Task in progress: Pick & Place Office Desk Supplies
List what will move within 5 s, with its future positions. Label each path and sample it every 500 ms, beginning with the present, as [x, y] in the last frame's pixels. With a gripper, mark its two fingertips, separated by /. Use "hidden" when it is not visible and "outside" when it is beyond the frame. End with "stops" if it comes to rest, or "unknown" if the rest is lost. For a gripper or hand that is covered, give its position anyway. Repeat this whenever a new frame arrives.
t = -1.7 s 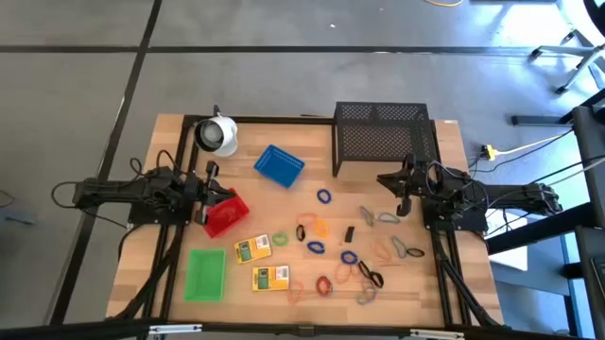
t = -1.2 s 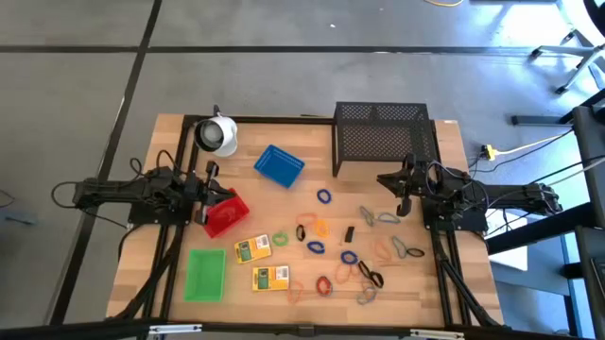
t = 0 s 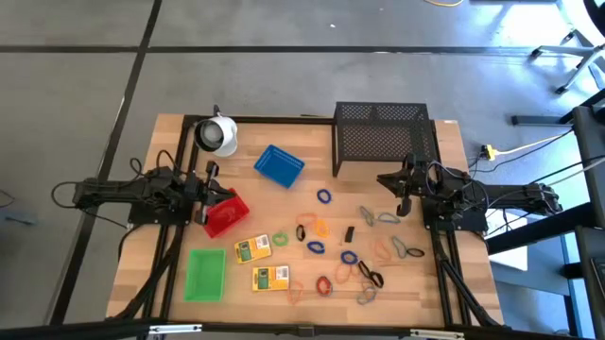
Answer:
robot's left gripper: [237, 196]/[237, 196] [237, 196]/[237, 196] [237, 196]/[237, 196] [237, 196]/[237, 196] [237, 196]/[237, 196] [237, 196]/[237, 196] [235, 194]/[235, 194] [221, 184]/[221, 184] [217, 174]/[217, 174] [217, 154]/[217, 155] [226, 146]/[225, 152]
robot's right gripper: [377, 180]/[378, 177] [377, 180]/[378, 177] [377, 179]/[378, 177] [378, 173]/[379, 170] [378, 173]/[379, 170] [378, 173]/[379, 170] [378, 173]/[379, 170] [378, 173]/[379, 170] [380, 169]/[381, 167] [385, 163]/[386, 161] [385, 163]/[386, 161]

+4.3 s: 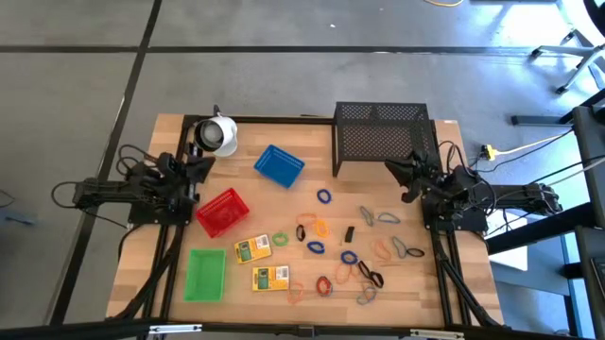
robot's left gripper: [216, 158]/[216, 159] [223, 151]/[222, 155] [247, 141]/[248, 148] [295, 157]/[298, 165] [309, 203]/[311, 211] [314, 224]/[314, 232] [309, 222]/[310, 230] [309, 227]/[309, 229] [317, 205]/[317, 205] [304, 155]/[304, 155] [289, 168]/[289, 168]

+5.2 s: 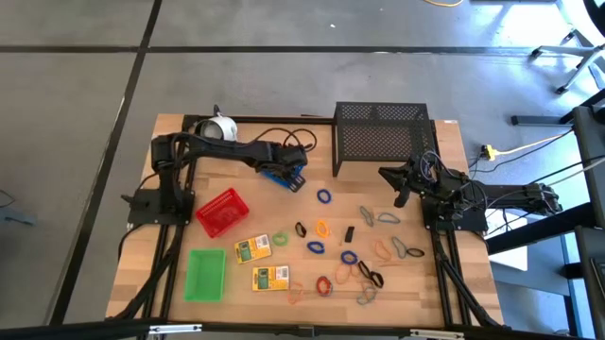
blue hair tie: [324, 195] [324, 195] [324, 195] [324, 195] [324, 195] hidden hidden hidden [285, 163] hidden hidden
robot's left gripper: [288, 173]/[288, 173] [287, 171]/[289, 173] [297, 169]/[300, 175] [325, 190]/[324, 199] [329, 200]/[329, 208] [321, 202]/[322, 209] [321, 209]/[321, 210] [330, 198]/[330, 199] [307, 176]/[307, 177] [230, 205]/[230, 206] [222, 215]/[222, 216]

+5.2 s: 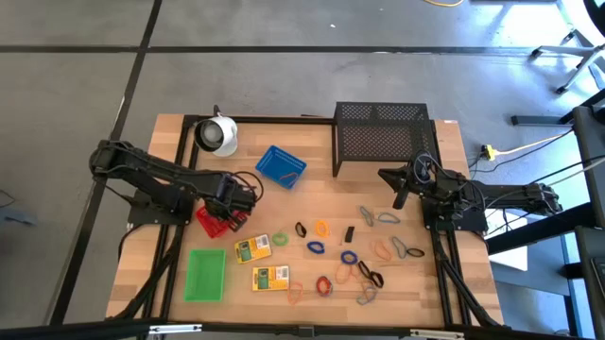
green hair tie: [280, 239] [280, 239] [280, 239] [280, 239] [280, 239] hidden [280, 239] [280, 239] hidden hidden [274, 204]
robot's left gripper: [221, 214]/[222, 215] [219, 211]/[225, 216] [263, 201]/[267, 207] [290, 221]/[290, 229] [287, 227]/[285, 234] [292, 230]/[291, 237] [283, 237]/[281, 244] [281, 237]/[280, 240] [289, 216]/[289, 216] [285, 164]/[285, 165] [260, 226]/[260, 227]

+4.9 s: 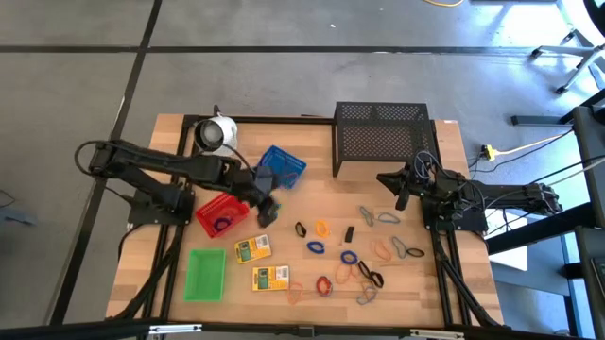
green hair tie: [274, 204] hidden hidden hidden [220, 212] stops
black hair tie: [301, 230] [301, 230] [301, 230] [301, 230] [301, 230] [301, 230] hidden hidden hidden [309, 166] hidden
robot's left gripper: [277, 209]/[277, 209] [224, 220]/[225, 221] [214, 209]/[215, 210] [212, 208]/[217, 212] [261, 200]/[264, 205] [304, 209]/[304, 217] [305, 231]/[303, 240] [300, 234]/[298, 241] [307, 222]/[307, 222] [308, 158]/[308, 158] [297, 155]/[297, 155]

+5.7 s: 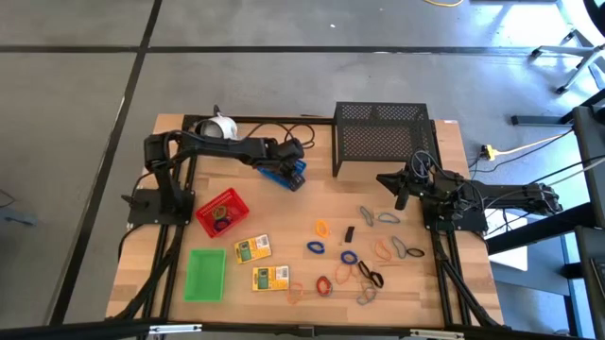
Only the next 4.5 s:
blue hair tie: [316, 247] [316, 247] [316, 247] [316, 247] [316, 247] hidden hidden hidden [315, 179] hidden
robot's left gripper: [293, 173]/[293, 173] [288, 169]/[291, 173] [294, 154]/[298, 159] [314, 203]/[314, 210] [317, 246]/[314, 253] [317, 249]/[314, 255] [311, 250]/[311, 251] [320, 227]/[320, 227] [302, 176]/[302, 177] [239, 188]/[240, 189]

